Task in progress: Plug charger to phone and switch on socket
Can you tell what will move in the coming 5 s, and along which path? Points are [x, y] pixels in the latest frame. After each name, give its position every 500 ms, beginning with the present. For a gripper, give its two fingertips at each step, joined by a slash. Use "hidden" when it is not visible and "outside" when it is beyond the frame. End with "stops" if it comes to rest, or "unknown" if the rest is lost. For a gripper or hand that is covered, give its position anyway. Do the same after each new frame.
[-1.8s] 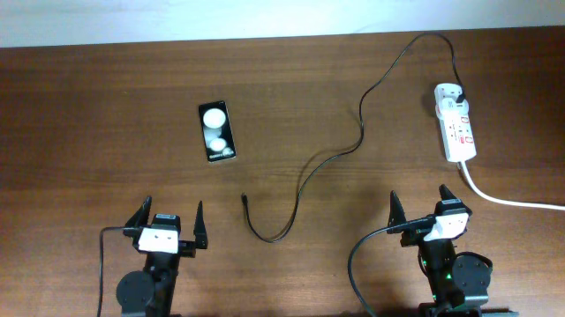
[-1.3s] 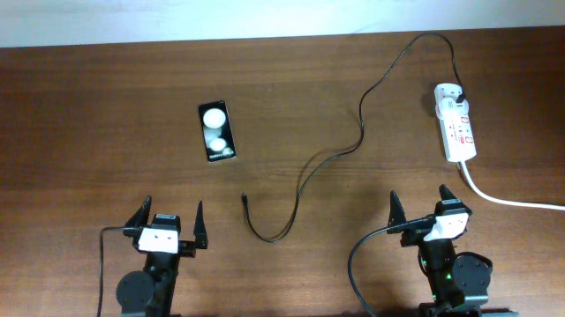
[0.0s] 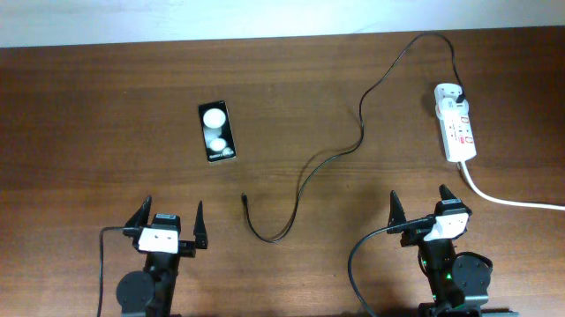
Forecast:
robot's left gripper: [151, 198]/[199, 202] [151, 198]/[199, 202] [151, 198]/[199, 202] [151, 198]/[199, 202] [151, 198]/[199, 202] [151, 198]/[199, 202] [147, 187]/[199, 195] [124, 132]/[185, 148] [164, 129]/[208, 136] [170, 136]/[212, 140] [172, 138]/[213, 142]

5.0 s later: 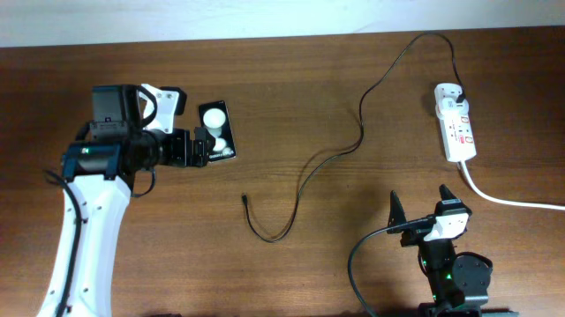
black flip phone: [217, 131] [217, 131] [217, 131] [217, 131] [218, 132] [218, 135] [219, 146] [223, 161] [228, 178] [229, 183] [230, 175]
robot's left gripper: [172, 138]/[213, 142] [167, 148]/[208, 143] [166, 123]/[211, 113] [180, 115]/[220, 103] [198, 136]/[235, 129] [206, 139]/[233, 133] [208, 149]/[235, 142] [208, 166]/[236, 160] [215, 183]/[243, 179] [216, 181]/[246, 178] [211, 161]/[249, 157]

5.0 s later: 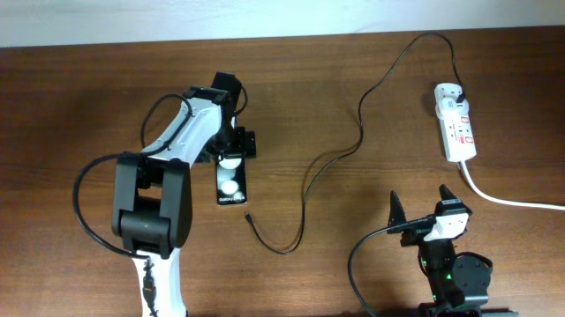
robot's left gripper: [211, 161]/[249, 157] [209, 175]/[247, 171] [212, 177]/[247, 171] [210, 173]/[247, 161] [210, 173]/[247, 161] [211, 173]/[247, 161] [211, 173]/[247, 161] [211, 172]/[248, 162] [211, 172]/[247, 162] [218, 165]/[251, 159] [220, 169]/[256, 166]

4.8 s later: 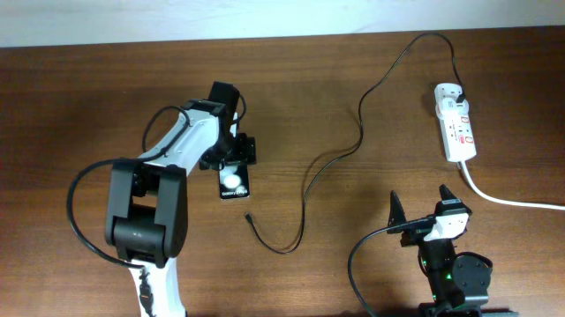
black flip phone: [233, 169] [236, 170] [236, 170] [234, 168] [233, 158] [244, 158] [257, 157] [257, 155] [258, 155] [259, 155] [262, 156]
robot's left gripper: [219, 167]/[252, 162] [221, 171]/[257, 167] [224, 170]/[253, 167] [213, 160]/[242, 155] [220, 158]/[248, 153] [232, 159]/[258, 155] [245, 158]/[270, 155] [245, 157]/[269, 154] [247, 157]/[270, 154] [247, 157]/[271, 154] [252, 158]/[274, 154]
robot's right gripper: [394, 193]/[439, 187] [394, 193]/[439, 187] [394, 193]/[439, 187] [394, 193]/[439, 187] [394, 193]/[439, 187] [393, 193]/[439, 187] [379, 197]/[418, 186] [355, 160]/[375, 160] [296, 187]/[313, 184] [270, 180]/[287, 174] [260, 166]/[273, 165]

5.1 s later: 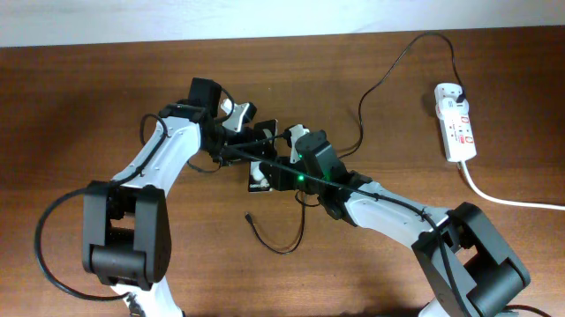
black flip phone: [263, 156] [261, 147] [254, 129] [253, 121] [249, 120] [240, 129] [224, 151] stops
robot's left gripper: [253, 158]/[275, 154] [254, 155]/[278, 152] [268, 123]/[269, 126] [267, 117]/[266, 123] [265, 114]/[265, 115] [247, 128]/[248, 128] [230, 149]/[231, 149] stops
robot's right gripper: [261, 166]/[272, 166] [266, 166]/[266, 166] [259, 144]/[259, 144] [259, 133]/[259, 133] [257, 131]/[261, 131] [274, 157]/[286, 158] [267, 202]/[298, 196] [271, 198]/[303, 192] [259, 221]/[265, 216] [247, 226]/[256, 218] [249, 228]/[256, 222]

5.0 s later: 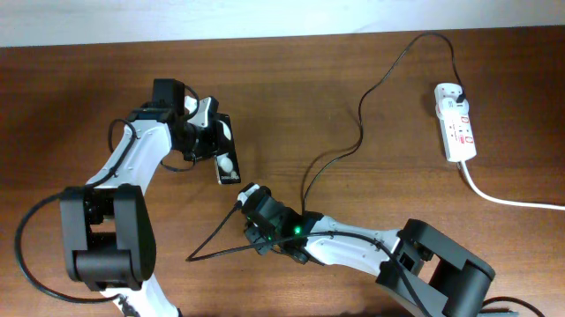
robot's left gripper: [231, 148]/[232, 147] [231, 148]/[232, 147] [230, 147]/[231, 147] [230, 147]/[231, 147] [228, 143]/[229, 142] [235, 139]/[236, 139] [235, 141]/[236, 141] [227, 147]/[228, 146] [231, 142]/[232, 141] [235, 138]/[235, 138] [232, 135]/[232, 135]
robot's right gripper: [249, 228]/[256, 222] [249, 226]/[254, 222] [255, 227]/[256, 226] [254, 226]/[257, 224] [255, 226]/[255, 226] [254, 223]/[254, 223] [255, 228]/[255, 228] [250, 239]/[251, 239] [244, 222]/[244, 221] [248, 197]/[248, 196] [248, 196]/[248, 196]

